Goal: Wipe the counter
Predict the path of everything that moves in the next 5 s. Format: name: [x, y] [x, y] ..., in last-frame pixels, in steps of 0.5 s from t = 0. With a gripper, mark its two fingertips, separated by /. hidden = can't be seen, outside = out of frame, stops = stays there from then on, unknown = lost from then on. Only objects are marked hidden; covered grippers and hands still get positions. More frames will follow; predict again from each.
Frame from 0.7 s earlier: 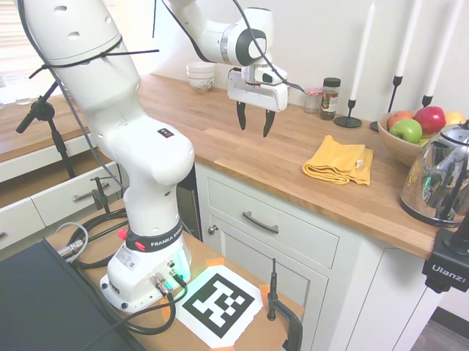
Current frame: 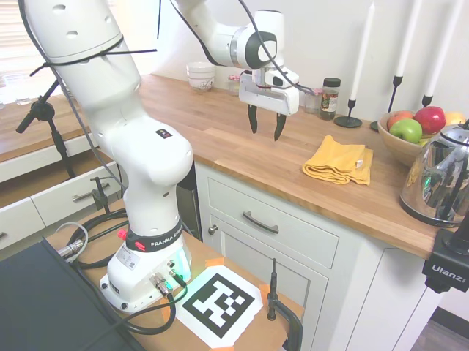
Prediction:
yellow cloth: [340, 161] [340, 161] [340, 161] [342, 162] [343, 162] [341, 162] [340, 162] [337, 160] [333, 157] [297, 140] [263, 130]
gripper: [278, 137]/[259, 130] [310, 148]/[290, 138] [331, 157]/[310, 147] [342, 166]/[321, 155] [341, 171]/[319, 161] [338, 170]/[318, 160] [331, 167]/[321, 161] [326, 163]/[325, 163] [320, 159]/[319, 159] [285, 139]/[284, 138] [254, 128]/[253, 128]

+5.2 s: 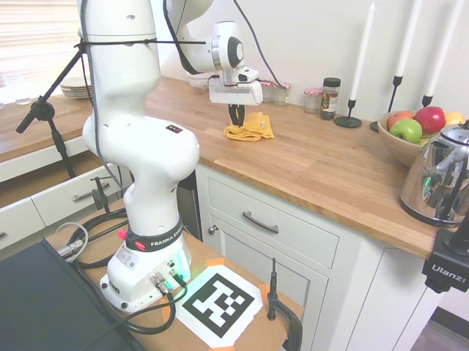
yellow cloth: [251, 127] [257, 128] [263, 128] [269, 129] [305, 140] [334, 151] [341, 155] [343, 157] [347, 161] stops
gripper: [242, 125]/[241, 125] [229, 123]/[228, 123] [243, 126]/[242, 126] [267, 131]/[266, 131] [299, 142]/[298, 142] [331, 159]/[330, 158] [337, 163]/[336, 162] [336, 164]/[333, 163] [338, 168]/[325, 161] [342, 168]/[321, 156] [342, 158]/[320, 146]

